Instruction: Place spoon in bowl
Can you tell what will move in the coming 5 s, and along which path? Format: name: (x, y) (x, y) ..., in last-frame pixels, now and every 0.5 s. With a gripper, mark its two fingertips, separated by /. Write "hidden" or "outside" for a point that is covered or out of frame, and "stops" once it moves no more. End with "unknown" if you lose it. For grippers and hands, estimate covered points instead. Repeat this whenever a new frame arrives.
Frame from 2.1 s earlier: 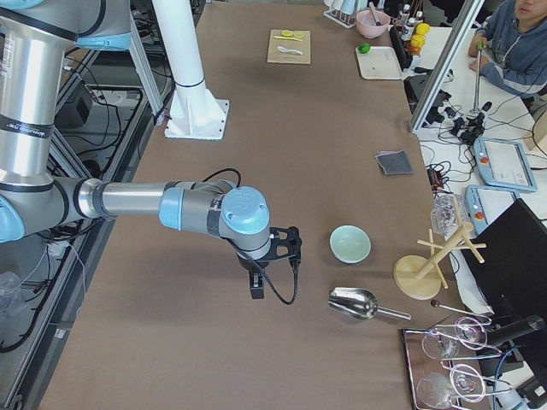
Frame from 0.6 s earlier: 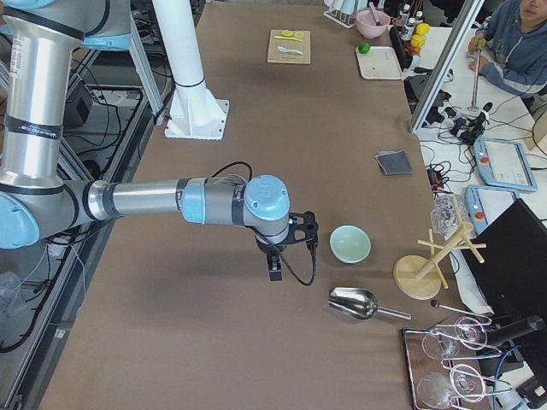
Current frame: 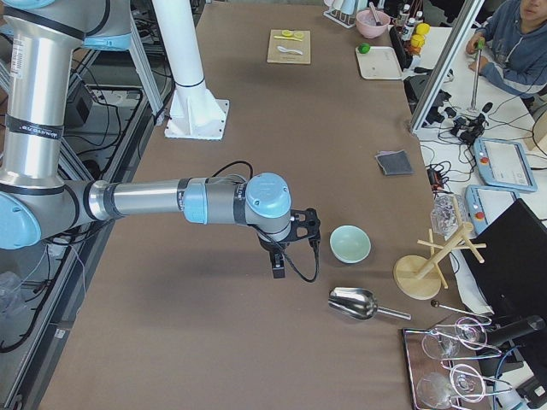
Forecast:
light green bowl: (350, 244) (350, 244) (350, 244) (350, 244) (350, 244) (350, 244) (350, 244) (350, 244) (349, 240) (348, 234) (329, 199)
robot's left gripper: outside/(299, 2) (303, 0)/(299, 6) (304, 0)/(300, 6) outside/(300, 5) outside/(301, 4) outside/(302, 4) outside/(303, 3) outside/(303, 3) outside/(303, 3) outside/(302, 4) (299, 11)/(296, 18)
robot's right gripper: (277, 240)/(280, 271) (277, 238)/(281, 268) (304, 232)/(304, 261) (326, 225)/(325, 253) (340, 239)/(336, 260) (345, 245)/(342, 263) (345, 245)/(342, 262) (343, 247)/(340, 263) (340, 255)/(339, 261) (342, 249)/(342, 251) (329, 188)/(328, 189)

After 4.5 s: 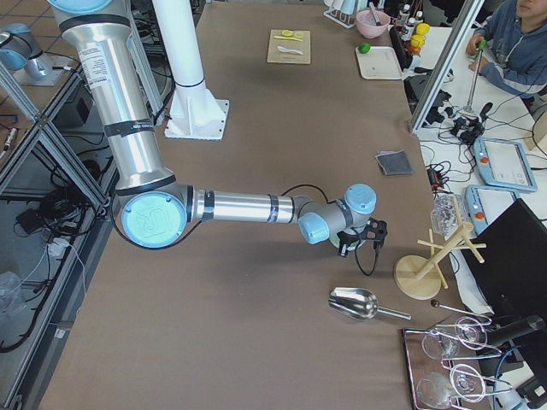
light green bowl: (348, 234) (327, 196) (307, 158) (287, 121) (281, 118) (276, 116) (272, 115) hidden hidden hidden (271, 115)
white spoon: (289, 50) (289, 50) (289, 50) (289, 50) (289, 50) (289, 50) (289, 50) (289, 58) (288, 68) (285, 81) (271, 98)
robot's left gripper: outside/(301, 4) (298, 13)/(296, 19) (299, 30)/(296, 38) (297, 39)/(294, 47) (296, 46)/(293, 53) (294, 51)/(292, 56) (293, 54)/(293, 56) (295, 54)/(294, 55) (298, 64)/(298, 65) (286, 89)/(286, 90) (279, 102)/(278, 103)
robot's right gripper: (342, 246)/(342, 248) (326, 183)/(326, 184) (295, 143)/(295, 144) (278, 130)/(277, 131) (269, 126)/(269, 127) (266, 125)/(266, 125) (265, 123)/(264, 124) (269, 118)/(264, 124) (278, 115)/(268, 131) (287, 140)/(280, 158) (291, 156)/(284, 175)

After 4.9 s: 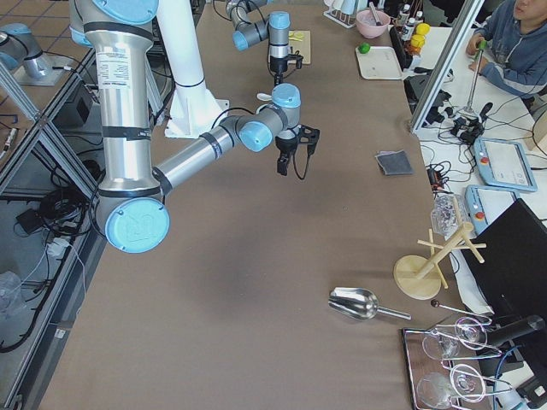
white spoon: (271, 98) hidden hidden hidden (280, 114) stops
robot's left gripper: (279, 102)/(278, 103) (280, 106)/(279, 107) (280, 104)/(279, 108) (283, 97)/(281, 104) (300, 80)/(294, 88) (316, 50)/(308, 57) (314, 16)/(306, 22) (302, 2)/(296, 9) outside/(294, 6) outside/(294, 3) outside/(292, 2)
robot's right gripper: (291, 155)/(284, 174) (289, 164)/(283, 184) (288, 173)/(282, 193) (288, 175)/(283, 195) (296, 196)/(294, 218) (301, 224)/(300, 250) (299, 246)/(300, 274) (299, 252)/(300, 282) (299, 252)/(299, 282) (299, 253)/(300, 283) (298, 256)/(298, 286)

